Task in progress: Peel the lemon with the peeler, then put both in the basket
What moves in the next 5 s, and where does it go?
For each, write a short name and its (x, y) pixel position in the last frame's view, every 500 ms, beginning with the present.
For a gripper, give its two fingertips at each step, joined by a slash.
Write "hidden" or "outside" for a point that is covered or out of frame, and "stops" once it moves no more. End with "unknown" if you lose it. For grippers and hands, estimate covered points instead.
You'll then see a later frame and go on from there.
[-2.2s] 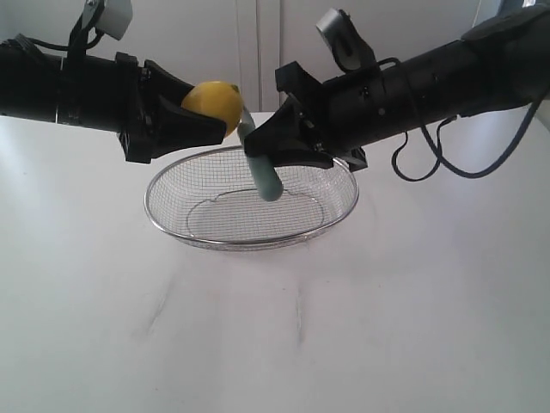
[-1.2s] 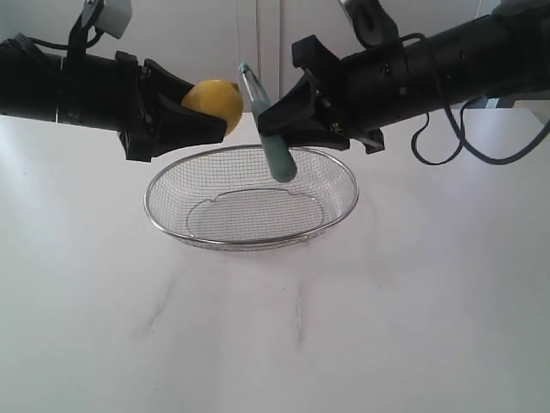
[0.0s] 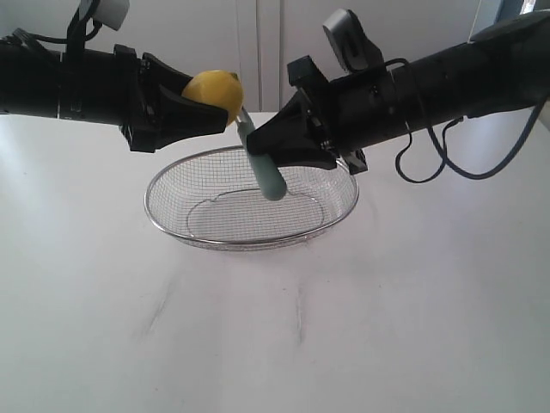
teal peeler: (256, 147) (259, 123) (268, 129) (256, 163) (250, 150) (253, 127) (259, 99) (282, 106) (310, 121) (307, 123) (287, 134)
robot's right gripper: (248, 147)/(260, 159) (253, 118)/(266, 131) (262, 124)/(276, 136) (249, 163)/(262, 175) (240, 157)/(253, 170) (245, 128)/(258, 141) (250, 92)/(264, 107) (268, 107)/(284, 117) (308, 134)/(325, 138) (303, 122)/(320, 124) (270, 136)/(287, 137)

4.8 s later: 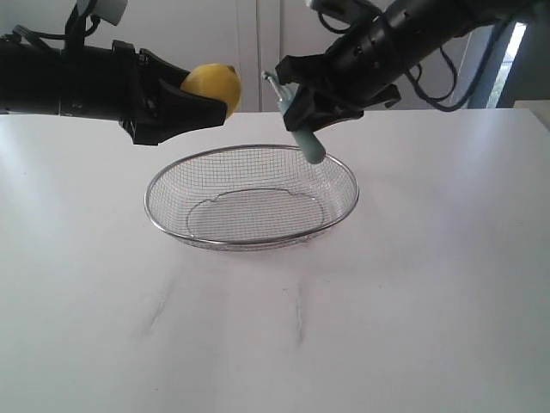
teal peeler: (293, 118) (278, 158) (280, 187) (290, 196) (287, 200) (288, 200) (294, 199) (296, 206) (297, 209) (298, 212) (284, 210)
robot's right gripper: (284, 123)/(301, 126) (270, 159)/(286, 160) (272, 186)/(288, 188) (284, 195)/(300, 196) (287, 208)/(303, 209) (279, 195)/(295, 196) (294, 209)/(308, 205) (292, 212)/(307, 210) (290, 209)/(305, 207) (291, 217)/(305, 215) (288, 217)/(308, 214)

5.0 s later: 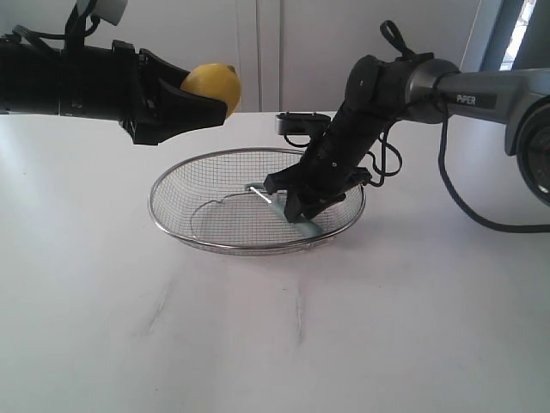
yellow lemon: (211, 91) (211, 91) (211, 91) (211, 91) (211, 91) (211, 91) (202, 104) (190, 131) (202, 156) (209, 175) (213, 189)
robot's left gripper: (201, 90)/(222, 115) (201, 90)/(222, 115) (201, 90)/(222, 115) (201, 90)/(222, 115) (201, 90)/(222, 115) (200, 91)/(222, 114) (199, 93)/(222, 113) (170, 124)/(196, 155) (181, 147)/(206, 175) (190, 168)/(214, 194) (195, 185)/(219, 210)
robot's right gripper: (289, 217)/(307, 215) (285, 203)/(308, 200) (296, 194)/(297, 194) (299, 198)/(299, 198) (352, 183)/(352, 183) (406, 169)/(406, 169) (437, 163)/(437, 163) stops

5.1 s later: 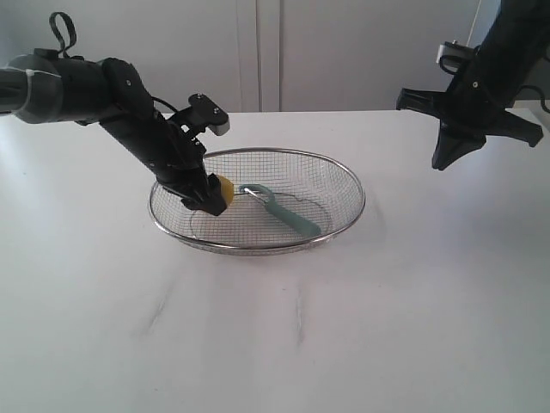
robot's left gripper: (196, 183)/(221, 207) (199, 190)/(223, 214) (198, 189)/(224, 215) (197, 177)/(227, 206) (192, 155)/(221, 175) (199, 165)/(201, 166) (161, 162)/(164, 163) (69, 180)/(72, 181) outside outside outside

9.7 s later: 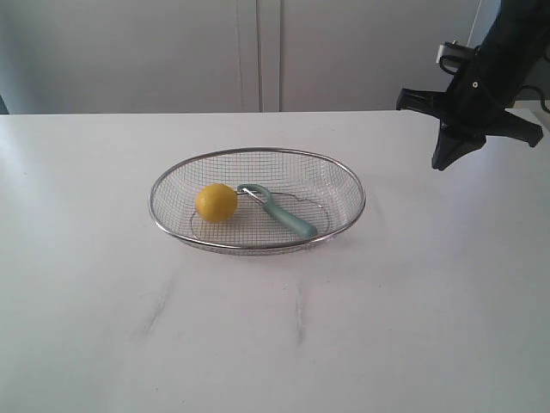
robot's right gripper: (437, 164)/(437, 164) (437, 164)/(437, 164) (437, 164)/(437, 164) (452, 135)/(452, 135) (513, 158)/(513, 158) outside outside outside outside outside outside

